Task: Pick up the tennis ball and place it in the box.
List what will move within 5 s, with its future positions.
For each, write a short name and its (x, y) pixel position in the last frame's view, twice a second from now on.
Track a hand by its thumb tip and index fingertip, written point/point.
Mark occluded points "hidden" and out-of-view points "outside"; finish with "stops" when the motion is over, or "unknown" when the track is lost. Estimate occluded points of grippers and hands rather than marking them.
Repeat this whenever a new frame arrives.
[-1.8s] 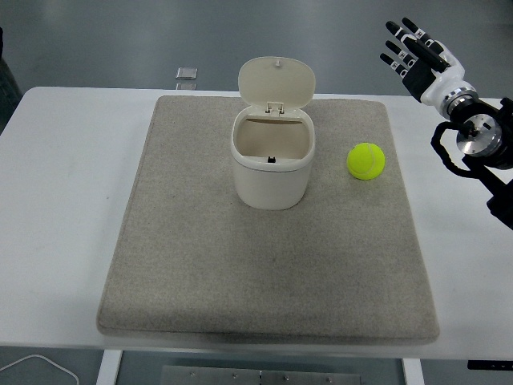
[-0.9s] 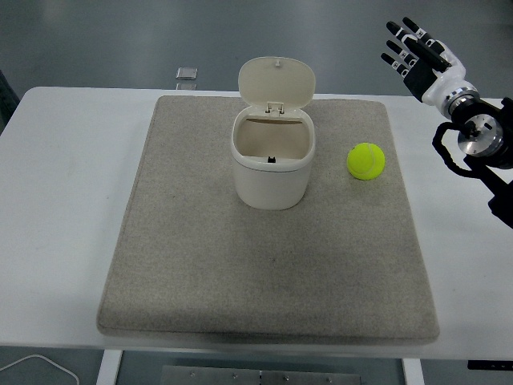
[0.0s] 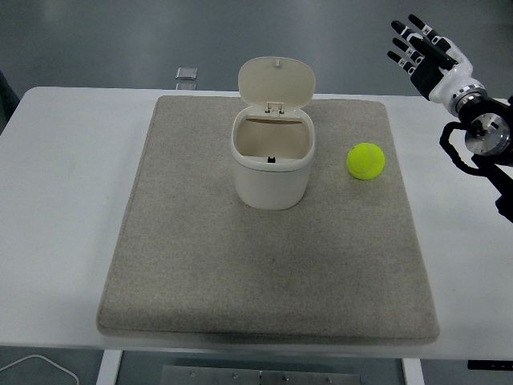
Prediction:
yellow tennis ball: (366, 161) (366, 161) (366, 161) (366, 161) (366, 161) (366, 161) (366, 161) (367, 161) (366, 138) (346, 127) (313, 123)
black and white robot hand: (393, 22)/(410, 16) (365, 46)/(387, 19) (359, 79)/(370, 33) (358, 116)/(349, 62) (364, 161)/(338, 113) (370, 180)/(341, 135) (372, 180)/(345, 140) (371, 178)/(349, 145) (370, 156)/(347, 123) (353, 147)/(324, 110) (322, 144)/(290, 104)

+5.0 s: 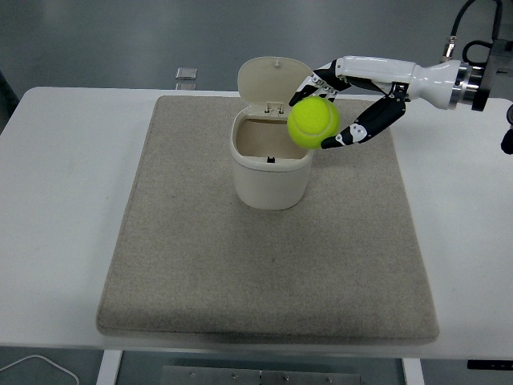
yellow tennis ball: (313, 123) (285, 127) (288, 128) (293, 126) (295, 124) (284, 141) (275, 153) stops
black and white robot hand: (322, 144)/(290, 104) (294, 147)/(261, 108) (296, 148)/(265, 110) (300, 146)/(270, 109) (301, 145)/(272, 108) (304, 145)/(270, 100) (325, 138)/(289, 85) (370, 116)/(349, 59) (391, 105)/(390, 53) (389, 96)/(397, 53) (405, 71)/(414, 54)

